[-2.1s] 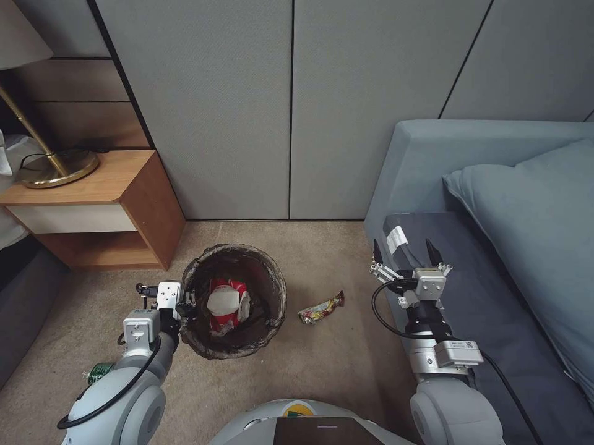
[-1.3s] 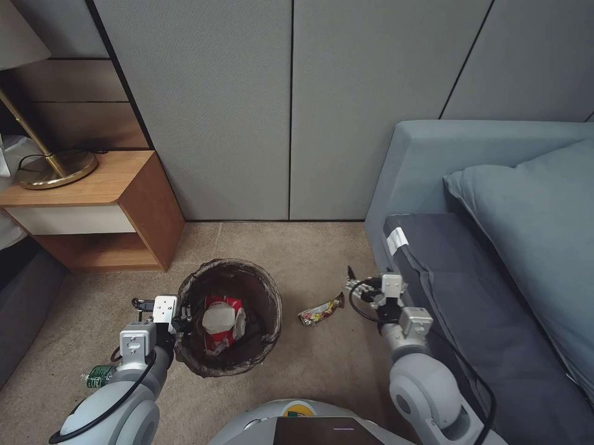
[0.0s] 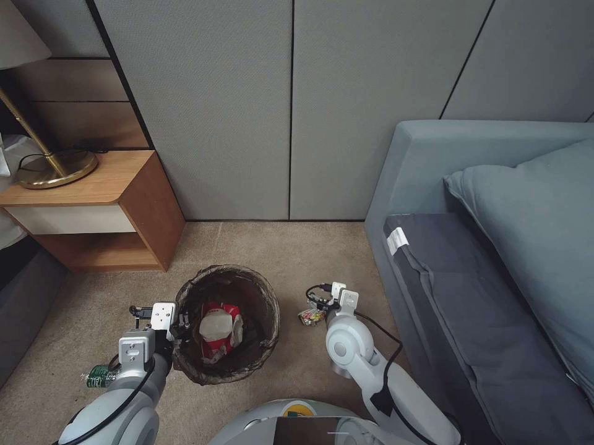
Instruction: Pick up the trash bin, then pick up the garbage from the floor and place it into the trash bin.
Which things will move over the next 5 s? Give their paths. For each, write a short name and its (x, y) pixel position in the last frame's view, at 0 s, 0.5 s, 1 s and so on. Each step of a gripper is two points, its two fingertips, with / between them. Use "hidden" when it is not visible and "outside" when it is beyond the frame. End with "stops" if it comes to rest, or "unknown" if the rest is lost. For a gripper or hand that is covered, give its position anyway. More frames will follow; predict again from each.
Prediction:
robot's right gripper: (342, 301)/(312, 294) (338, 298)/(309, 290) (337, 304)/(309, 295) (337, 304)/(310, 295) (335, 305)/(309, 297) (338, 309)/(311, 300) (337, 310)/(311, 302) (338, 314)/(313, 305) (338, 315)/(313, 307) (331, 314)/(318, 310) (324, 311)/(324, 311)

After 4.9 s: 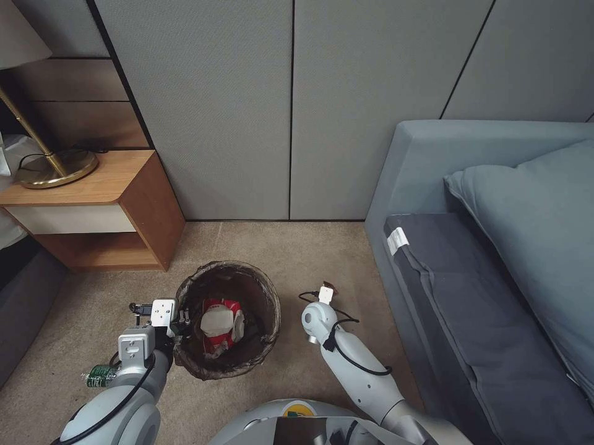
long gold snack wrapper: (321, 303) (321, 293) (318, 261) (314, 229) (303, 208) (260, 234) (234, 257) (231, 285) (228, 303) (226, 304) (223, 304)
robot's right gripper: (324, 311)/(323, 311) (325, 298)/(325, 298) (328, 253)/(328, 252) (340, 215)/(340, 215) (305, 205)/(305, 205) (264, 237)/(263, 237) (235, 258)/(235, 258) (233, 272)/(233, 272) (234, 306)/(234, 306) (234, 303)/(232, 306) (241, 287)/(223, 314)

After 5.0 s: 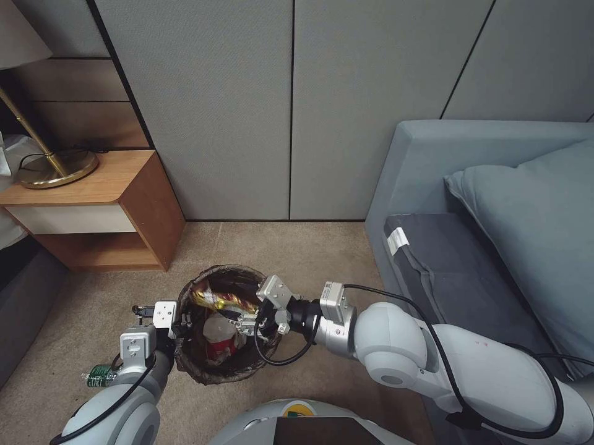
long gold snack wrapper: (223, 304) (232, 324) stops
small red candy wrapper: hidden hidden hidden hidden hidden hidden hidden hidden hidden (280, 288) (296, 288)
robot's right gripper: (241, 287)/(223, 314) (255, 272)/(226, 314) (277, 230)/(244, 263) (354, 192)/(316, 208) (423, 220)/(375, 228) (426, 240)/(377, 242) (429, 239)/(379, 241) (426, 238)/(376, 240) (426, 238)/(376, 240) (423, 239)/(373, 241) (421, 239)/(372, 242)

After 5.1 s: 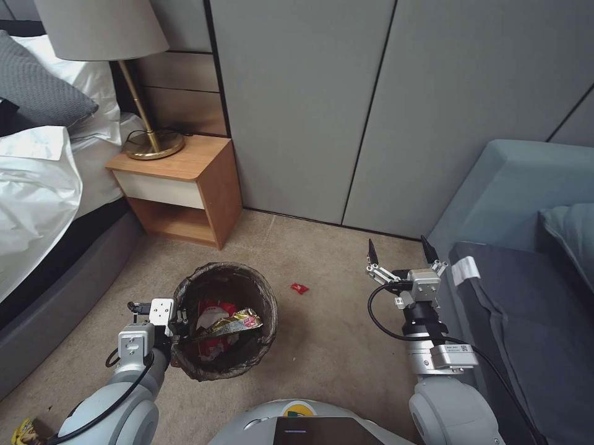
trash bin with dark liner: (225, 322) (224, 321) (224, 321) (224, 320) (224, 320) (222, 320) (216, 320) (211, 321) (209, 321) (213, 322) (214, 322)
long gold snack wrapper: (229, 324) (229, 324) (229, 324) (229, 323) (229, 323) (227, 323) (223, 323) (219, 323) (216, 324) (220, 324) (221, 323)
small red candy wrapper: (300, 288) (310, 289) (310, 289) (311, 294) (311, 299) (312, 303) (312, 305) stops
robot's left gripper: (184, 298)/(185, 298) (184, 298)/(185, 298) (183, 298)/(185, 298) (183, 298)/(184, 298) (183, 297)/(184, 297) (183, 297)/(184, 297) (178, 297)/(179, 297) (169, 299)/(171, 299) (166, 300)/(167, 300) (172, 301)/(173, 301) (172, 300)/(174, 300)
robot's right gripper: (421, 239)/(372, 242) (420, 241)/(371, 243) (423, 243)/(375, 243) (424, 243)/(375, 244) (424, 244)/(375, 244) (422, 244)/(373, 245) (410, 251)/(366, 253) (371, 257)/(337, 267) (353, 277)/(325, 288) (346, 279)/(320, 290) (334, 286)/(310, 299)

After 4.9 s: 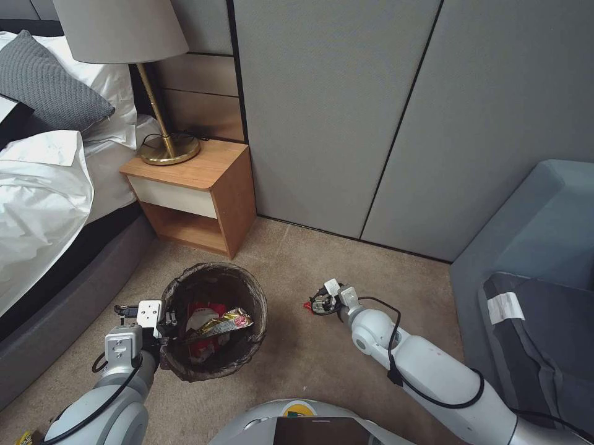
robot's right gripper: (335, 284)/(310, 298) (332, 288)/(308, 301) (326, 286)/(303, 301) (319, 291)/(297, 307) (314, 297)/(292, 312) (313, 302)/(291, 318) (322, 305)/(300, 320) (322, 303)/(300, 318) (322, 303)/(300, 318) (321, 307)/(301, 320) (318, 311)/(304, 321)

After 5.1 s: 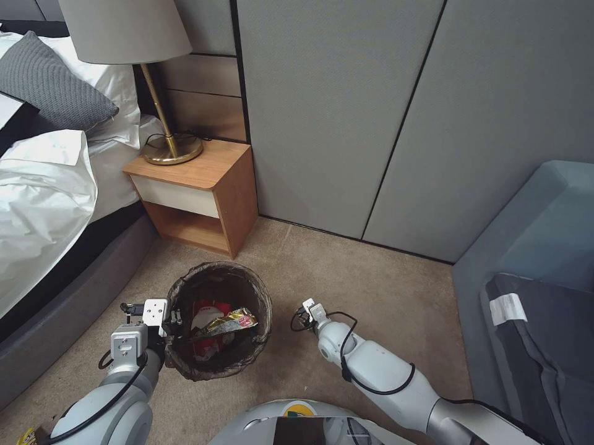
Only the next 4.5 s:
small red candy wrapper: hidden (313, 307) (320, 280) (326, 252) (333, 225) (289, 230) (251, 245) (230, 273) (215, 305) (226, 311)
robot's right gripper: (317, 312)/(304, 320) (317, 315)/(312, 318) (318, 313)/(318, 313) (335, 276)/(335, 276) (332, 230)/(332, 230) (291, 230)/(291, 231) (248, 249)/(248, 249) (231, 283)/(231, 283) (220, 314)/(218, 317) (229, 298)/(212, 329)

